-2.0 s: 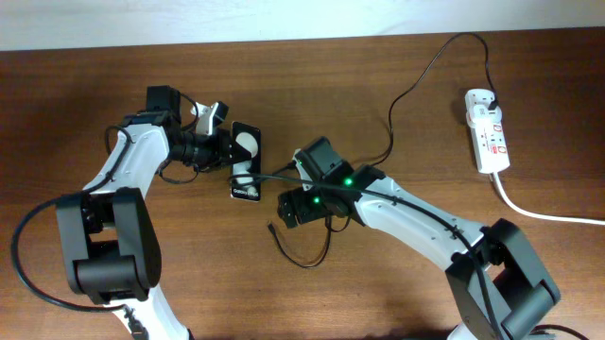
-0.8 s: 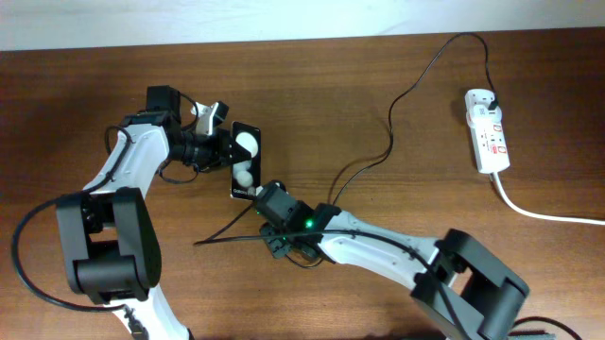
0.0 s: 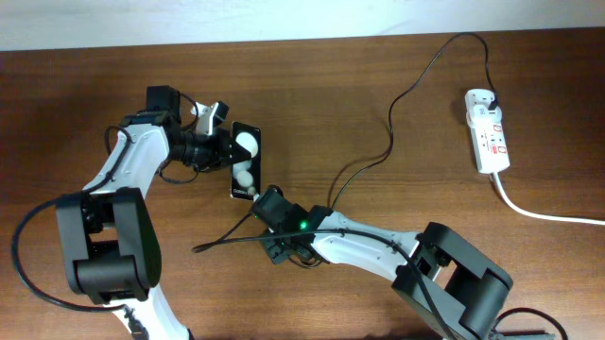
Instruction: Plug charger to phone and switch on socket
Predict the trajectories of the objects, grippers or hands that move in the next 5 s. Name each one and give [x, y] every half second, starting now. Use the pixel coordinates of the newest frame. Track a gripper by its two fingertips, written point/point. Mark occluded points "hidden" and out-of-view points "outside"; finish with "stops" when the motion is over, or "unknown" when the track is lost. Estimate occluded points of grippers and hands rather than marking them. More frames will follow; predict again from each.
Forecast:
black Galaxy flip phone: [246, 161] [251, 159] [228, 158] [230, 157] [232, 156] [232, 156] [232, 156] [235, 156] [236, 155] [239, 154] [247, 151]
black charger cable: [391, 135] [389, 135] [381, 138] stops
robot's left gripper: [249, 155]/[249, 155] [254, 152]/[254, 152] [230, 150]/[230, 150] [234, 148]/[234, 148] [234, 148]/[234, 148] [234, 148]/[234, 148] [234, 148]/[234, 148] [238, 148]/[238, 148] [239, 147]/[239, 147] [244, 146]/[244, 146] [250, 140]/[250, 140]
robot's right gripper: [272, 242]/[277, 238] [263, 234]/[263, 234] [255, 237]/[255, 237] [262, 228]/[262, 228] [263, 229]/[263, 229] [263, 229]/[263, 229] [256, 229]/[256, 228] [256, 215]/[256, 215] stops

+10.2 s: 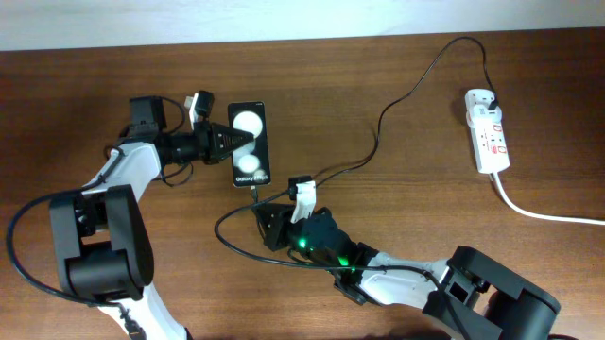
black Galaxy flip phone: [249, 144] [247, 140] [251, 146] [244, 153] [252, 162] [263, 175] [269, 178] [270, 178] [267, 177] stops
robot's left gripper: [253, 137]/[253, 137] [250, 133]/[250, 133] [254, 138]/[254, 138] [246, 147]/[246, 147] [249, 155]/[249, 155] [262, 171]/[263, 170] [272, 173]/[272, 173] [272, 173]/[272, 173] [268, 172]/[272, 171] [257, 172]/[268, 170] [254, 173]/[268, 170]
robot's right gripper: [257, 203]/[257, 203] [253, 196]/[253, 196] [246, 181]/[282, 179] [308, 192]/[350, 193] [340, 204]/[382, 209] stops

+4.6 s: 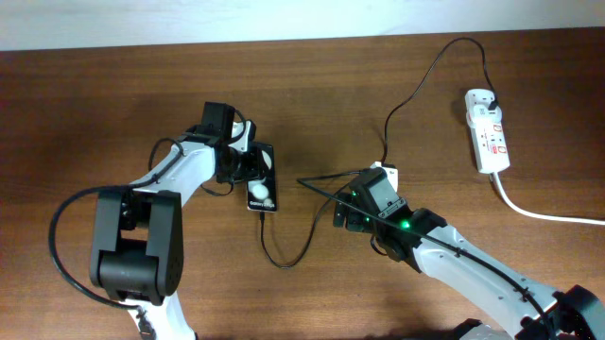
robot's left gripper: [255, 173]/[268, 170] [254, 173]/[268, 170] [254, 173]/[268, 170] [254, 175]/[267, 173] [254, 177]/[276, 172] [200, 179]/[229, 159] stops
robot's right gripper: [340, 203]/[382, 209] [340, 203]/[382, 209] [340, 203]/[382, 209] [340, 203]/[382, 209] [340, 204]/[382, 209] [340, 204]/[382, 209] [339, 204]/[381, 210] [337, 203]/[378, 208] [330, 195]/[374, 200] [455, 135]/[498, 163] [488, 126]/[533, 152]

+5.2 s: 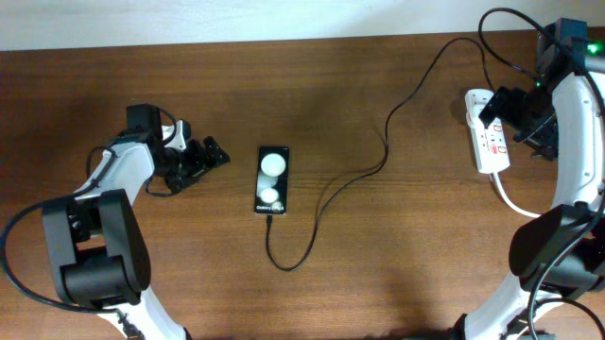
robot's right gripper: [488, 127]/[533, 154] [496, 125]/[536, 155] [497, 123]/[528, 153] [501, 130]/[525, 162] [506, 127]/[529, 160] [501, 128]/[525, 160] [500, 127]/[527, 158] [498, 128]/[526, 159] [475, 141]/[508, 167] [474, 141]/[511, 161] [474, 141]/[511, 161]

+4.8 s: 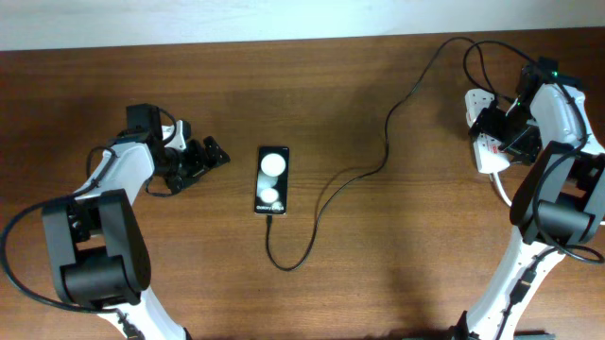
robot's left gripper: [199, 179]/[229, 159] [199, 179]/[229, 159] [199, 179]/[229, 159] [199, 179]/[229, 159] [199, 179]/[229, 159] [173, 145]/[209, 128] [164, 151]/[209, 147] [177, 215]/[220, 213] [159, 218]/[207, 214] stops

